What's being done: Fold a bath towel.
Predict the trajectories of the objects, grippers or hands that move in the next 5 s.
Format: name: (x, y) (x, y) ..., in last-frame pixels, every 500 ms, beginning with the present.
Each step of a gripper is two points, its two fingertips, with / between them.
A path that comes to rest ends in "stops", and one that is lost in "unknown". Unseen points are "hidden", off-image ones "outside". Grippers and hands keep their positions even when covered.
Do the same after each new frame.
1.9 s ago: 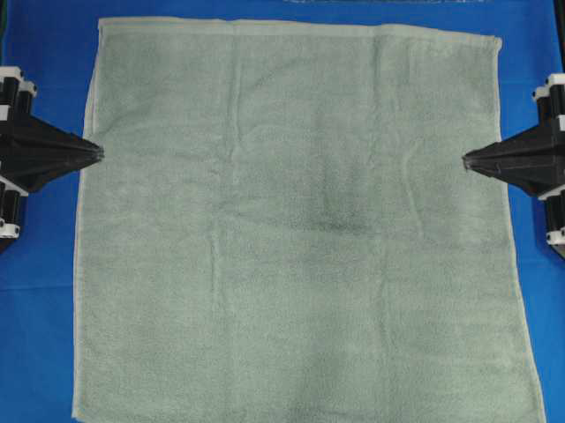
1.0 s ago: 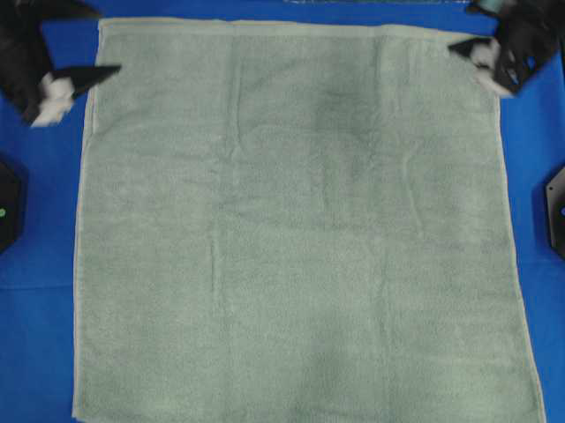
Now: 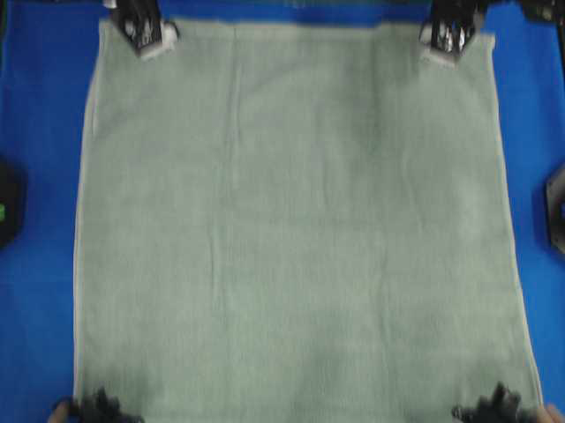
pale green bath towel: (300, 227) (300, 223) (300, 221) (300, 252) (300, 295) (298, 321) stops
robot's left gripper: outside/(179, 41) (171, 31)/(173, 38) outside/(149, 7) (153, 136)/(154, 144) (161, 341)/(160, 349) outside (158, 407)/(157, 421) (157, 365)/(152, 421) (131, 244)/(137, 296) (118, 217)/(126, 266) (125, 216)/(134, 257)
robot's right gripper: (422, 42)/(437, 1) (428, 33)/(435, 17) (447, 12)/outside (450, 138)/(457, 121) (472, 337)/(475, 317) outside/(489, 417) outside outside/(483, 374) (480, 278)/(501, 229) (476, 245)/(496, 200) (468, 237)/(485, 196)

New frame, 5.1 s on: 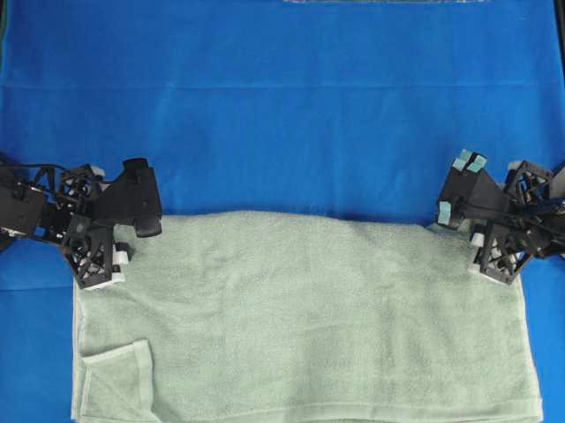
pale green bath towel: (298, 321) (300, 319) (302, 284) (301, 242) (322, 227) (367, 233) (360, 251) (308, 235) (296, 226) stops
robot's left gripper: (126, 220)/(133, 253) (127, 231)/(131, 247) (84, 229)/(87, 246) (110, 345)/(109, 365) (167, 416)/outside outside (162, 374)/(161, 394) (111, 250)/(114, 264) (88, 207)/(104, 262) (82, 203)/(97, 258) (83, 200)/(98, 255)
robot's right gripper: (467, 235)/(480, 204) (459, 223)/(469, 204) (489, 177)/(502, 152) (478, 62)/(500, 37) outside (553, 39)/outside (469, 44)/(491, 24) (385, 20)/(399, 2) (367, 25)/outside (448, 86)/(488, 48) (443, 123)/(478, 86)

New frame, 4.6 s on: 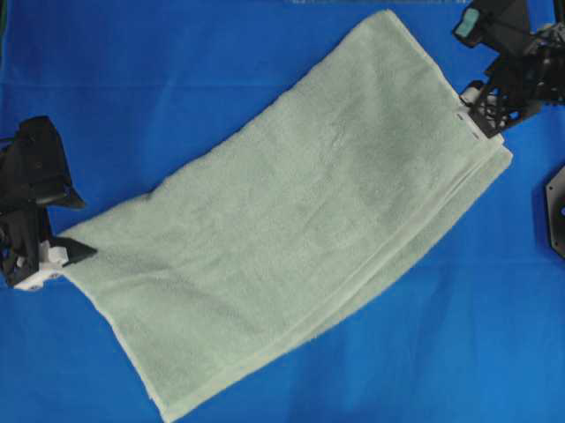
pale green bath towel: (293, 224) (293, 224) (293, 224) (296, 222) (284, 226) (255, 241) (235, 253) stops
robot's left gripper: (83, 202)/(97, 258) (84, 200)/(99, 255) (84, 199)/(100, 253) (85, 199)/(100, 254) (85, 199)/(100, 254) (85, 199)/(100, 254) (84, 199)/(99, 254) (85, 199)/(99, 254) (115, 226)/(98, 289) (118, 301)/(76, 348) (164, 322)/(125, 359)
robot's right gripper: (458, 101)/(497, 62) (437, 136)/(470, 99) (436, 135)/(455, 113) (464, 129)/(481, 114) (448, 130)/(466, 116) (315, 257)/(326, 233) (277, 262)/(288, 238) (270, 266)/(286, 233) (269, 260)/(292, 205) (296, 220)/(323, 170) (296, 211)/(324, 162)

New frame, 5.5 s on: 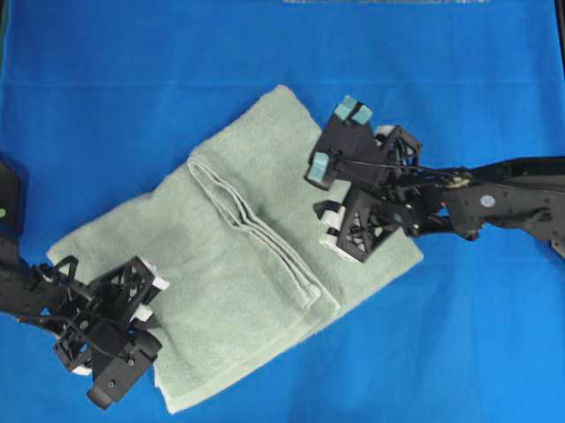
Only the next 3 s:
pale green bath towel: (237, 251) (250, 243) (289, 220) (301, 214) stops
robot's left gripper: (158, 323)/(151, 331) (153, 310)/(146, 318) (244, 232)/(236, 239) (355, 200)/(346, 206) (379, 169)/(346, 216) (330, 138)/(321, 196) (198, 123)/(195, 192)
robot's right gripper: (308, 213)/(335, 164) (340, 207)/(368, 159) (368, 203)/(396, 155) (388, 200)/(415, 151) (389, 196)/(416, 146) (389, 194)/(415, 143) (382, 171)/(406, 112)

